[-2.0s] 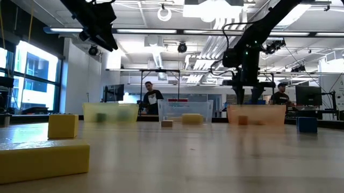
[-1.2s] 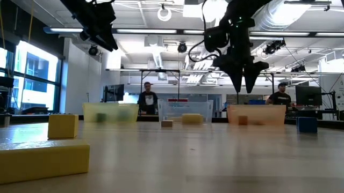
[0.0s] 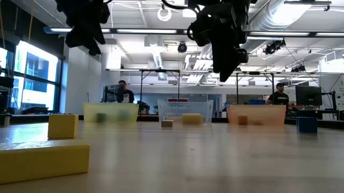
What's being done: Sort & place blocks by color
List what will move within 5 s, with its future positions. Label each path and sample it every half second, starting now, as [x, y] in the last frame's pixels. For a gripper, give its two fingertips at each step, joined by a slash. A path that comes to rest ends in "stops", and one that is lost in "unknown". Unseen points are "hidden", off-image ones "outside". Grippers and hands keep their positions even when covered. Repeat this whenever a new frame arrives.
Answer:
yellow cube block: [63, 126] [63, 126] [63, 126] [63, 126] [63, 126] [63, 126] [65, 126] [73, 123] [122, 111] [152, 99] [164, 86]
robot's left gripper: [102, 54]/[107, 47] [95, 46]/[99, 35] [90, 59]/[90, 51] [86, 87]/[84, 82] [91, 97]/[90, 94] [82, 121]/[79, 122] [83, 133]/[79, 137] [88, 133]/[85, 134] [129, 117]/[130, 117] [155, 104]/[157, 102] [168, 86]/[171, 84]
robot's right gripper: [216, 74]/[222, 81] [217, 74]/[221, 81] [215, 75]/[219, 82] [210, 74]/[215, 81] [206, 72]/[212, 79] [206, 72]/[211, 79] [205, 71]/[211, 79] [200, 70]/[206, 77] [195, 74]/[202, 81] [195, 80]/[203, 85] [188, 78]/[197, 83]

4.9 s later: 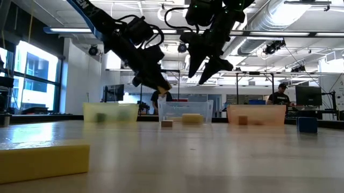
yellow cube block: [164, 88] [163, 80] [173, 68] [173, 89] [173, 110] [174, 115] stops
robot's left gripper: [165, 91]/[168, 90] [164, 81]/[167, 80] [171, 69]/[173, 68] [168, 96]/[170, 96] [167, 99]/[171, 98] [166, 87]/[171, 85] [164, 69]/[169, 66] stops
robot's right gripper: [190, 79]/[199, 84] [182, 75]/[191, 80] [182, 75]/[191, 80] [182, 75]/[192, 80] [190, 80]/[201, 86] [216, 87]/[229, 90] [256, 87]/[267, 84] [285, 87]/[294, 79] [303, 96]/[322, 94] [299, 106]/[323, 107] [298, 113]/[322, 114]

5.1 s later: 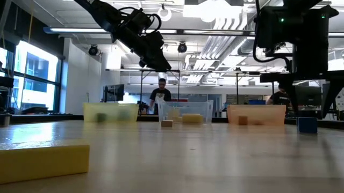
blue arch block: [307, 125] [309, 125] [297, 119] [261, 97] [220, 72] [206, 56] [204, 45] [202, 41] [200, 38] [194, 46] [182, 64]
robot's left gripper: [165, 70]/[169, 68] [165, 70]/[169, 68] [165, 70]/[169, 68] [164, 73]/[168, 70] [179, 65]/[180, 59] [187, 59]/[188, 50] [192, 53]/[193, 40] [200, 42]/[202, 24] [199, 45]/[201, 30] [199, 42]/[200, 35] [192, 52]/[193, 47]
robot's right gripper: [298, 117]/[322, 118] [300, 129]/[323, 129] [297, 128]/[310, 128] [253, 101]/[262, 103] [221, 74]/[227, 77] [211, 56]/[215, 61] [213, 44]/[213, 51] [210, 38]/[209, 46] [210, 37]/[209, 45] [209, 38]/[208, 46] [203, 45]/[205, 58]

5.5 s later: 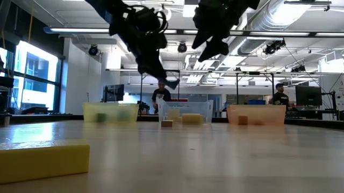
blue arch block: [169, 83] [145, 94] [128, 99] [125, 99] [123, 104] [121, 111] [118, 114] [115, 116] [112, 117] stops
robot's left gripper: [166, 78]/[167, 76] [140, 90]/[141, 89] [124, 94]/[126, 93] [119, 95]/[122, 95] [119, 94]/[122, 94] [119, 92]/[123, 93] [114, 94]/[119, 95] [116, 94]/[120, 93] [119, 75]/[124, 72] [113, 61]/[120, 53] [96, 43]/[106, 28]
robot's right gripper: [194, 50]/[199, 62] [184, 48]/[191, 59] [188, 55]/[197, 64] [191, 58]/[200, 65] [189, 56]/[199, 65] [187, 54]/[196, 63] [187, 55]/[197, 63] [187, 55]/[197, 63] [189, 55]/[198, 65] [193, 57]/[202, 67] [196, 61]/[206, 70]

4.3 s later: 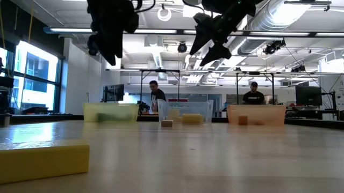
long yellow block: [39, 161] [39, 161] [39, 161] [39, 161] [39, 161] [39, 161] [39, 161] [40, 162] [43, 159] [55, 155] [98, 137]
robot's left gripper: [118, 67]/[125, 60] [101, 50]/[110, 38] [87, 32]/[97, 6] [84, 58]/[93, 29] [69, 100]/[72, 76] [69, 126]/[71, 107] [84, 122]/[90, 104] [87, 159]/[95, 150] [82, 179]/[86, 185] [109, 166]/[110, 174] [120, 160]/[122, 165]
robot's right gripper: [190, 55]/[199, 66] [197, 61]/[206, 70] [196, 61]/[206, 70] [195, 59]/[207, 69] [196, 61]/[210, 69] [198, 69]/[212, 76] [199, 69]/[213, 76] [199, 69]/[213, 76] stops

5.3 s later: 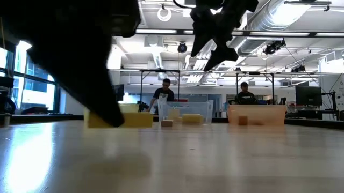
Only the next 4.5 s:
yellow cube block: [174, 115] [174, 115] [174, 115] [174, 115] [173, 115] [170, 116] [168, 117] stops
long yellow block: [119, 120] [157, 93] [168, 81] [171, 75] [175, 80] [176, 97] [178, 114] [179, 118] stops
robot's left gripper: [135, 128]/[140, 128] [161, 96]/[165, 97] [169, 79]/[172, 79] [167, 76]/[169, 76] [171, 79]/[173, 79] [170, 89]/[172, 89] [167, 89]/[172, 87] [165, 87]/[172, 82] [163, 90]/[172, 86] [160, 91]/[171, 87]
robot's right gripper: [193, 58]/[205, 71] [187, 41]/[197, 57] [188, 38]/[199, 51] [190, 42]/[201, 53] [191, 43]/[203, 54] [192, 44]/[204, 54] [194, 46]/[206, 56] stops

